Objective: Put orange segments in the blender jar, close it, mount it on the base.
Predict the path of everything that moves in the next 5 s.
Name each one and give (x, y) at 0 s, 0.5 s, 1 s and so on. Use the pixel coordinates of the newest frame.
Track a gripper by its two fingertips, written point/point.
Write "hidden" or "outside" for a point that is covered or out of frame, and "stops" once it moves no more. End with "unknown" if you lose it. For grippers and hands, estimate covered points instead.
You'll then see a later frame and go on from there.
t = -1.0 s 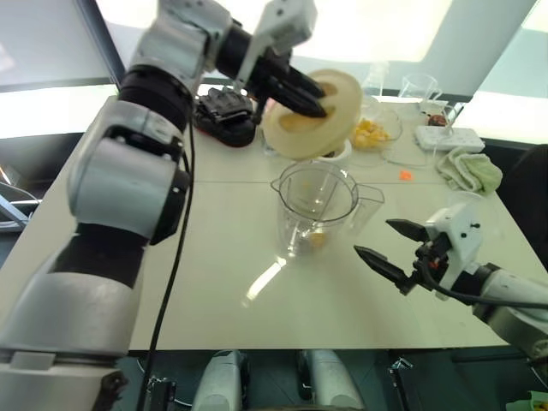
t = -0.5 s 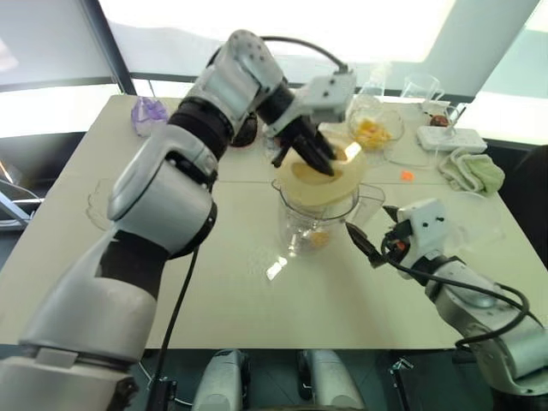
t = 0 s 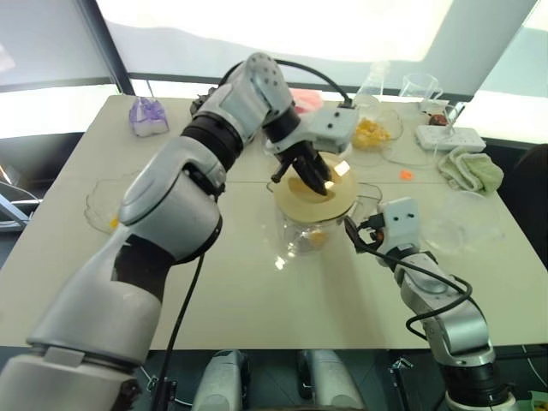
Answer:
left gripper: (326, 194)/(330, 180) (322, 198)/(327, 184) (323, 199)/(327, 184) (320, 196)/(324, 182) (326, 194)/(328, 180) (331, 196)/(331, 182) (332, 197)/(331, 183) (332, 196)/(330, 182) (326, 203)/(329, 176) (330, 189)/(332, 160) (335, 170)/(337, 139)
right gripper: (345, 217)/(377, 204) (344, 214)/(370, 203) (348, 211)/(361, 205) (351, 208)/(359, 205) (353, 209)/(361, 206) (356, 212)/(364, 209) (357, 213)/(365, 210) (357, 213)/(365, 210) (356, 212)/(364, 209) stops

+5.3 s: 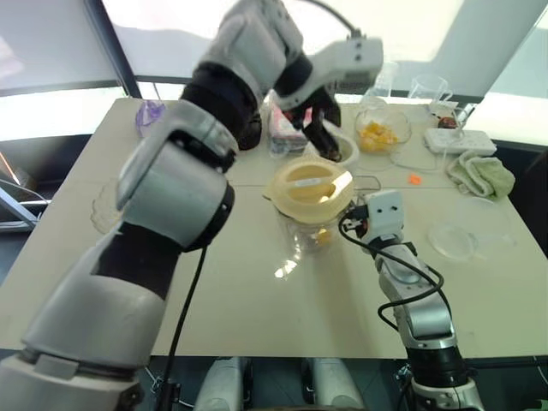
beige blender lid: (311, 190) (311, 190) (316, 193) (349, 154) (389, 104) (431, 33) (407, 30) (373, 46) (354, 61) stops
clear blender jar: (313, 211) (313, 211) (318, 213) (344, 182) (376, 142) (408, 89) (389, 87) (360, 98) (347, 107) stops
orange segment: (323, 236) (323, 236) (326, 239) (346, 214) (369, 181) (390, 138) (382, 130) (356, 136) (348, 141) stops
left gripper: (338, 159)/(339, 126) (327, 111)/(320, 80) (281, 130)/(271, 112) (271, 148)/(257, 135) (272, 161)/(253, 151) (273, 170)/(250, 164) (276, 177)/(254, 163) (274, 187)/(253, 170) (276, 187)/(253, 171) (277, 194)/(254, 176) (276, 193)/(253, 175)
right gripper: (354, 208)/(361, 205) (354, 209)/(362, 205) (359, 212)/(366, 208) (384, 184)/(393, 179) (415, 148)/(426, 142) (438, 92)/(449, 87) (419, 90)/(430, 84) (390, 102)/(400, 96) (376, 105)/(386, 100) (374, 106)/(390, 100) (363, 127)/(395, 118)

